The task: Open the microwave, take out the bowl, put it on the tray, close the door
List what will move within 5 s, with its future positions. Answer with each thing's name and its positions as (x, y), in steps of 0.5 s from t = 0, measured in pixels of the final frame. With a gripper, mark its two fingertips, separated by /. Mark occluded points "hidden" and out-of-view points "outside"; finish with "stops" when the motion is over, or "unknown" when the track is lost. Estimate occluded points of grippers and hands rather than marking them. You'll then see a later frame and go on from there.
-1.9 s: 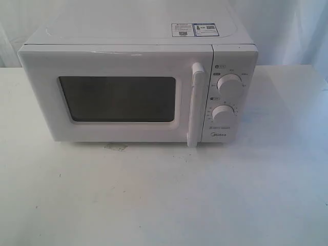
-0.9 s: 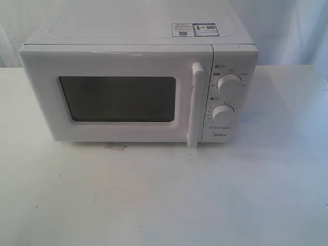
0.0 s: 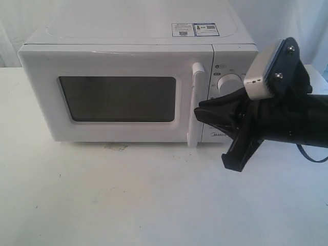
white microwave door: (119, 93) (119, 93) (119, 93) (119, 93) (119, 93) (119, 93) (119, 93) (118, 93) (117, 94) (116, 103) (115, 111)
right gripper: (195, 113)/(200, 106) (188, 108)/(206, 88) (186, 104)/(206, 86) (185, 100)/(206, 83) (182, 96)/(205, 81) (181, 90)/(204, 79) (184, 86)/(201, 80) (184, 85)/(198, 81) (183, 87)/(196, 83) (174, 104)/(183, 98) (168, 140)/(184, 125)

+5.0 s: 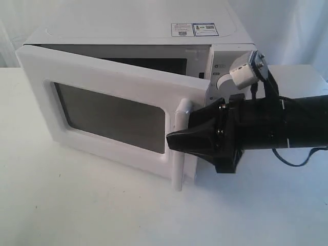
white microwave door: (115, 111) (114, 115) (112, 119) (93, 142) (32, 150) stops
right gripper: (168, 140)/(184, 125) (186, 124)/(195, 114) (203, 107)/(206, 104) (142, 142)/(144, 137) (122, 162)/(125, 156) (149, 104)/(170, 91) (147, 100)/(167, 87) (146, 95)/(164, 82) (148, 92)/(156, 84) (147, 91)/(154, 85) (144, 93)/(150, 87)

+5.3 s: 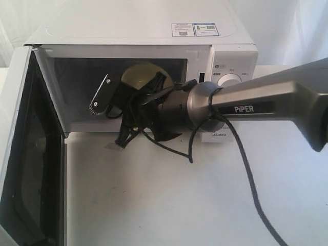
cream bowl: (148, 84) (147, 138) (153, 182) (190, 184) (226, 185) (248, 190) (248, 198) stops
right gripper: (140, 96)/(146, 91) (135, 147)/(142, 141) (138, 187)/(144, 182) (169, 189)/(175, 184) (199, 190)/(205, 186) (216, 195)/(223, 192) (213, 203)/(223, 198) (208, 196)/(230, 187) (198, 177)/(221, 170) (190, 162)/(214, 157) (187, 154)/(211, 149)

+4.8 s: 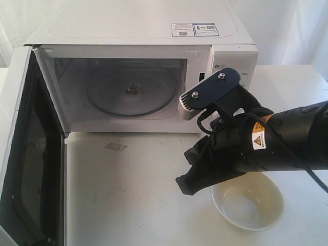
white microwave door: (31, 150) (31, 150) (40, 151) (93, 132) (115, 111) (118, 100) (119, 97) (119, 98) (119, 95) stops
left gripper: outside outside (18, 139)/(18, 134) (47, 98)/(46, 92) (74, 78)/(73, 73) (89, 72)/(88, 67) (73, 95)/(73, 89) (76, 109)/(76, 103) (77, 112)/(77, 106) (77, 113)/(77, 106) (70, 108)/(69, 101)
right gripper: (187, 156)/(212, 152) (187, 152)/(210, 145) (192, 115)/(208, 104) (192, 112)/(199, 99) (147, 142)/(153, 133) (105, 124)/(111, 117) (154, 85)/(160, 83) (149, 72)/(155, 71) (140, 64)/(147, 64) (135, 54)/(141, 53) (144, 63)/(151, 62)

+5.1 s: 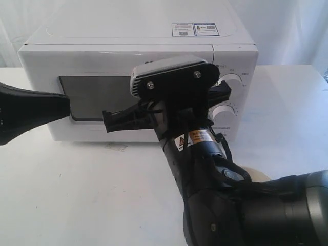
left gripper: (69, 108)/(68, 100) (63, 120)/(61, 111) (56, 115)/(54, 107) outside outside outside outside outside outside outside outside
right gripper: (146, 65)/(153, 64) (156, 72)/(163, 71) (156, 72)/(163, 71) (156, 72)/(163, 71) (156, 72)/(163, 71) (156, 72)/(163, 71) (156, 72)/(163, 71) (156, 72)/(163, 71) (153, 79)/(160, 77) (141, 80)/(148, 77) (169, 85)/(175, 81)

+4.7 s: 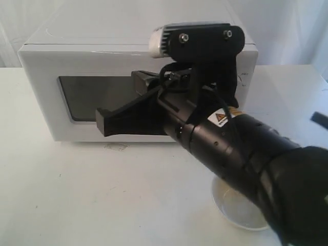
right gripper: (134, 78)/(141, 75) (193, 90)/(198, 85) (304, 118)/(312, 108) outside outside outside outside outside outside (322, 206)/(325, 198) outside

